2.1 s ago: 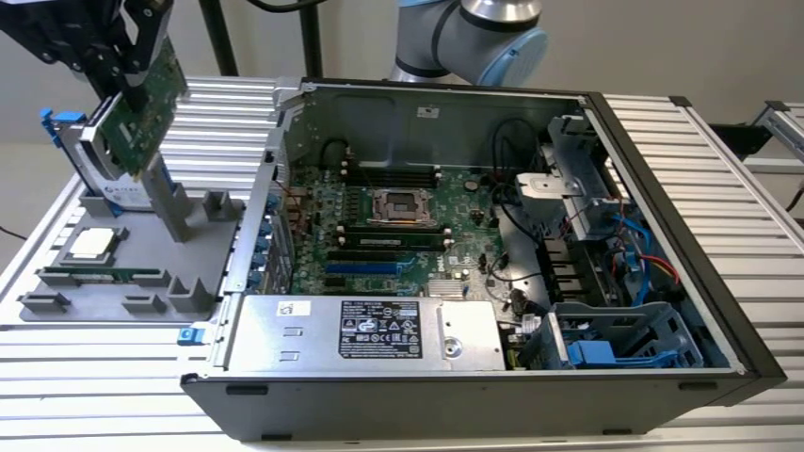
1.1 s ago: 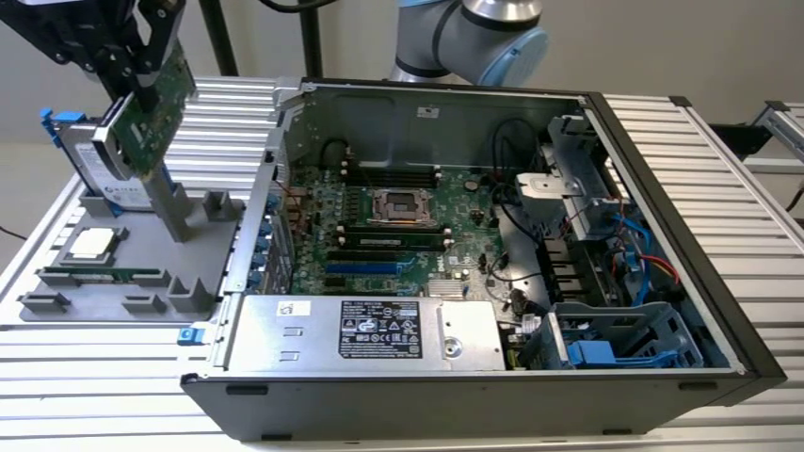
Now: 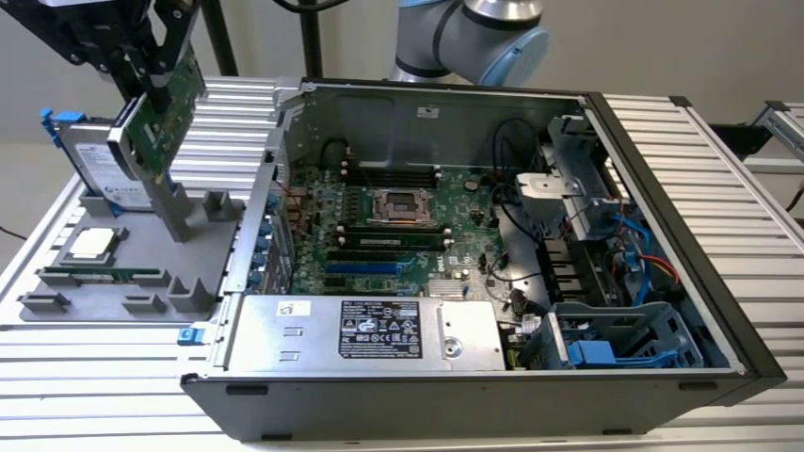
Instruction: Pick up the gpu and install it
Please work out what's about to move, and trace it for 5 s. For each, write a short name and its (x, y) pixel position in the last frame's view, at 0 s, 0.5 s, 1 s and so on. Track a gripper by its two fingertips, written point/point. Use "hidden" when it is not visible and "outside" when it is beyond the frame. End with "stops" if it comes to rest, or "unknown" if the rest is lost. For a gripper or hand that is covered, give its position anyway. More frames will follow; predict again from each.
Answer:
green graphics card: (157, 112) (163, 112) (170, 113) (176, 113) (184, 113) (191, 113) (199, 114) (205, 115) (212, 115) (219, 115) (227, 116)
black robot gripper: (139, 109)/(161, 108) (146, 110)/(167, 108) (153, 110)/(174, 109) (160, 110)/(181, 109) (168, 110)/(188, 109) (176, 111)/(196, 110) (183, 112)/(203, 110) (191, 112)/(211, 111) (199, 112)/(219, 111) (206, 112)/(226, 111) (214, 112)/(234, 112)

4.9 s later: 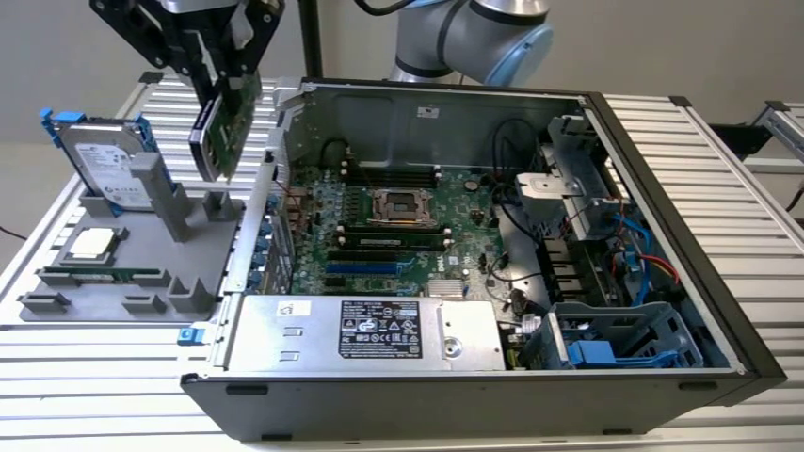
green graphics card: (225, 116) (233, 116) (241, 116) (248, 116) (256, 117) (264, 117) (271, 117) (278, 118) (286, 118) (293, 118) (301, 118)
black robot gripper: (212, 112)/(232, 112) (221, 112)/(241, 112) (230, 113)/(250, 112) (237, 113)/(257, 112) (245, 113)/(265, 112) (254, 113)/(274, 113) (261, 114)/(281, 113) (268, 114)/(289, 113) (276, 114)/(296, 114) (284, 114)/(304, 114) (293, 114)/(312, 114)

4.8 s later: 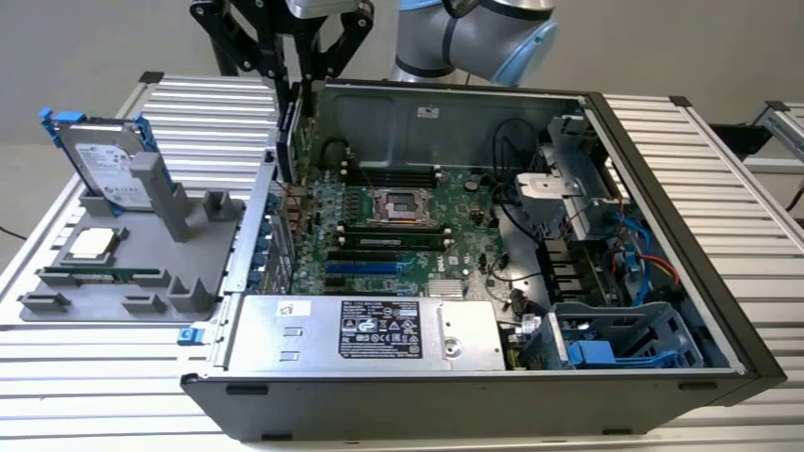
green graphics card: (298, 118) (306, 118) (315, 119) (323, 119) (325, 119) (328, 119) (333, 119) (339, 120) (347, 121) (354, 121) (361, 121)
black robot gripper: (289, 114)/(309, 114) (298, 115)/(317, 114) (307, 116)/(326, 114) (317, 116)/(335, 116) (318, 116)/(337, 116) (321, 116)/(340, 116) (326, 116)/(346, 116) (331, 116)/(352, 116) (338, 116)/(361, 117) (345, 116)/(368, 117) (352, 117)/(375, 117)

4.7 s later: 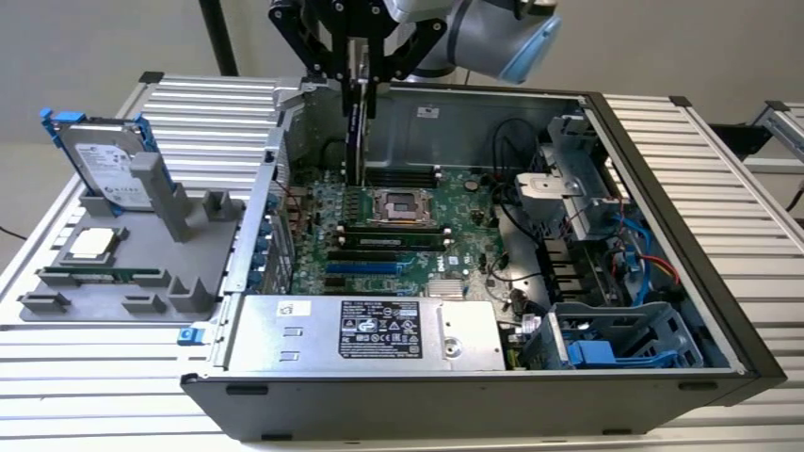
green graphics card: (357, 121) (364, 121) (371, 121) (378, 122) (384, 122) (390, 122) (395, 122) (400, 123) stops
black robot gripper: (348, 117)/(371, 117) (355, 117)/(377, 117) (362, 117)/(384, 118) (369, 117)/(391, 118) (374, 117)/(397, 118) (380, 118)/(402, 119) (385, 118)/(407, 119) (389, 118)/(412, 119) stops

